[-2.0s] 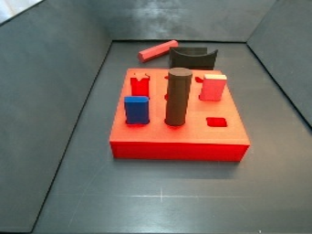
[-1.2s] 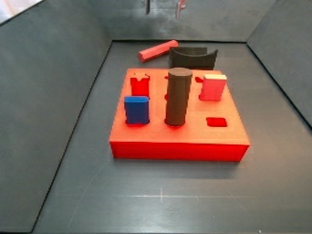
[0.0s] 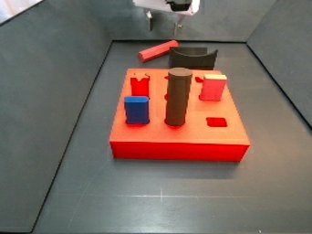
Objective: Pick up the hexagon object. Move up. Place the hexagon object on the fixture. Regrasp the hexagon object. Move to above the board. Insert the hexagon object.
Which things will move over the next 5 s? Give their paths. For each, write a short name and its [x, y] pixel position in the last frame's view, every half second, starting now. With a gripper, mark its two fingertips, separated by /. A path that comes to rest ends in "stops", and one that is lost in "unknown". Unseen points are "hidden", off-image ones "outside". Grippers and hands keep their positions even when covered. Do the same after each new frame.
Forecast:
red hexagonal peg: [158, 51] [158, 51] [158, 51] [156, 51] [155, 51] [149, 50] [149, 50] [149, 45] [149, 33] [148, 19] [144, 6]
gripper: [176, 36]/[153, 32] [173, 46]/[152, 41] [171, 51]/[151, 46] [164, 53]/[144, 47] [161, 55]/[142, 49] [155, 54]/[147, 51] [155, 54]/[147, 51] [156, 51]/[147, 48] [157, 38]/[147, 36] [157, 24]/[148, 22] [157, 7]/[147, 6]

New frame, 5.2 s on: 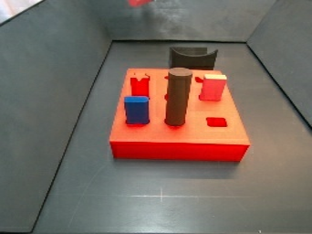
red hexagonal peg: [142, 0] [164, 1] [185, 1] [202, 1] [203, 3] [200, 1] [197, 3] [196, 25] [196, 49] stops
gripper: outside outside outside outside [209, 6]/[194, 7] [206, 6]/[191, 7] [205, 11]/[190, 11] [202, 37]/[188, 36] [201, 56]/[188, 56] [210, 56]/[181, 55] [214, 37]/[184, 36]

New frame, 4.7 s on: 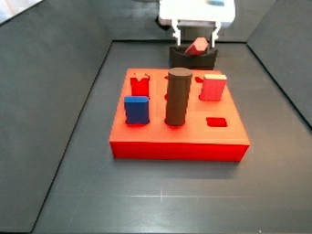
gripper: [211, 49]/[182, 49] [216, 26]/[185, 25] [226, 7]/[191, 4] outside outside outside outside outside outside [218, 14]/[184, 12] [214, 38]/[182, 38]

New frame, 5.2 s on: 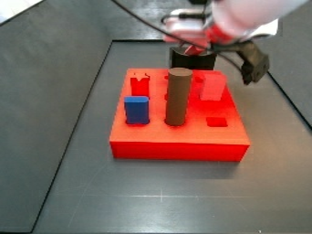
red hexagonal peg: [195, 48] [200, 32] [204, 9] hidden hidden [159, 1] [151, 3] [146, 8] [144, 15] [141, 22] [145, 29]
gripper: [212, 46]/[182, 46] [208, 33]/[193, 34] [214, 6]/[198, 7] outside outside outside outside outside outside [150, 2]/outside [164, 9]/[146, 6]

